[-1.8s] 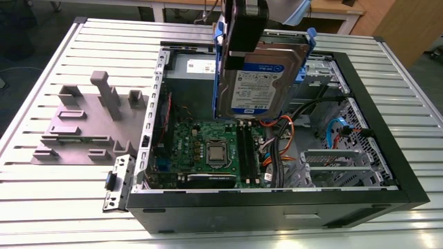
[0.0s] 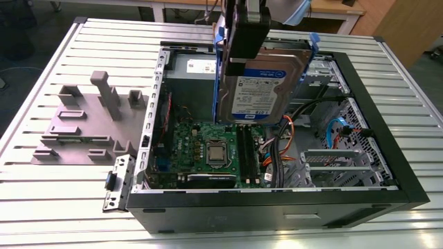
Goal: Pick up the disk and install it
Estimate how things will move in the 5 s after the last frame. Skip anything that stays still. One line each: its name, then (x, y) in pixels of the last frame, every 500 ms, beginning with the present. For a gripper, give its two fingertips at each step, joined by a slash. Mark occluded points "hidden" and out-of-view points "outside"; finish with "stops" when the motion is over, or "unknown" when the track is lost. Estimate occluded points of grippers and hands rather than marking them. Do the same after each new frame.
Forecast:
hard disk in blue caddy: (255, 87) (258, 91) (260, 92) (266, 93) (274, 93) (276, 95) (278, 97) (280, 99) stops
gripper: (233, 59)/(234, 73) (234, 62)/(235, 77) (235, 63)/(236, 78) (242, 64)/(244, 78) (251, 64)/(253, 78) (258, 64)/(260, 79) (259, 69)/(262, 84) (260, 72)/(262, 87) stops

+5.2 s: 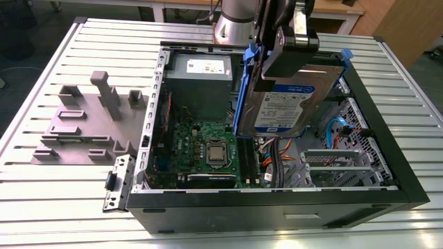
hard disk in blue caddy: (282, 102) (286, 106) (292, 110) (299, 111) (302, 112) (303, 113) (303, 114) (304, 115) (308, 116) (314, 117) (320, 118)
gripper: (260, 73)/(262, 88) (261, 77)/(263, 93) (272, 80)/(275, 96) (280, 81)/(284, 97) (281, 82)/(285, 97) (281, 82)/(285, 97) (281, 82)/(285, 98) (282, 85)/(286, 101) (287, 86)/(291, 103) (292, 87)/(297, 103) (301, 88)/(306, 104)

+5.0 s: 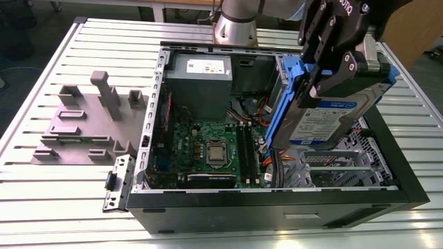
hard disk in blue caddy: (320, 118) (325, 121) (335, 123) (347, 125) (351, 126) (355, 127) (359, 129) (362, 131) (364, 135) (363, 137) (362, 140)
gripper: (301, 88)/(306, 104) (304, 92)/(310, 108) (315, 94)/(320, 110) (329, 95)/(335, 112) (341, 97)/(348, 113) (347, 98)/(355, 114) (348, 101)/(355, 117) (349, 104)/(356, 120) (349, 107)/(357, 123) (350, 110)/(358, 126) (348, 112)/(356, 129)

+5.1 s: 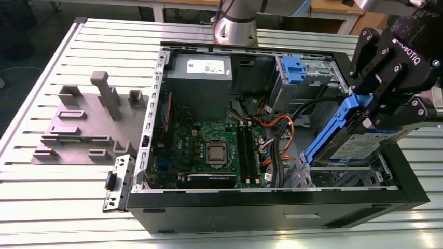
hard disk in blue caddy: (361, 140) (359, 143) (354, 148) (343, 157) (332, 166) (323, 174) stops
gripper: (348, 113)/(355, 129) (345, 117)/(352, 133) (343, 118)/(350, 134) (343, 118)/(350, 135) (340, 119)/(349, 140) (337, 124)/(345, 143) (336, 133)/(339, 141) (335, 140)/(335, 140) (334, 143)/(334, 143) (332, 146)/(332, 146) (329, 148)/(330, 148)

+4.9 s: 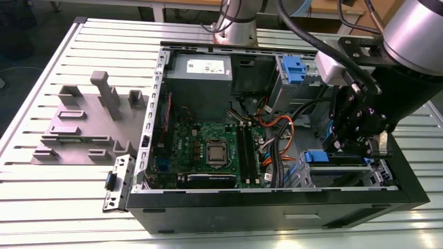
gripper: (330, 148)/(330, 148) (329, 148)/(329, 148) (329, 147)/(329, 147) (328, 145)/(328, 145) (328, 144)/(328, 145) (331, 144)/(331, 145) (341, 144)/(342, 145) (346, 144)/(346, 145) (346, 144)/(346, 145) (347, 143)/(347, 143) (350, 141)/(350, 141)

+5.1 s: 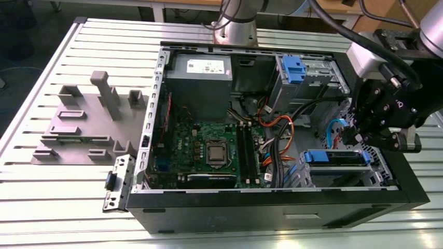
gripper: (350, 141)/(350, 141) (350, 140)/(350, 141) (350, 140)/(350, 141) (354, 140)/(354, 141) (358, 140)/(358, 141) (359, 140)/(359, 141) (359, 140)/(359, 140) (359, 139)/(359, 139) (358, 136)/(358, 137) stops

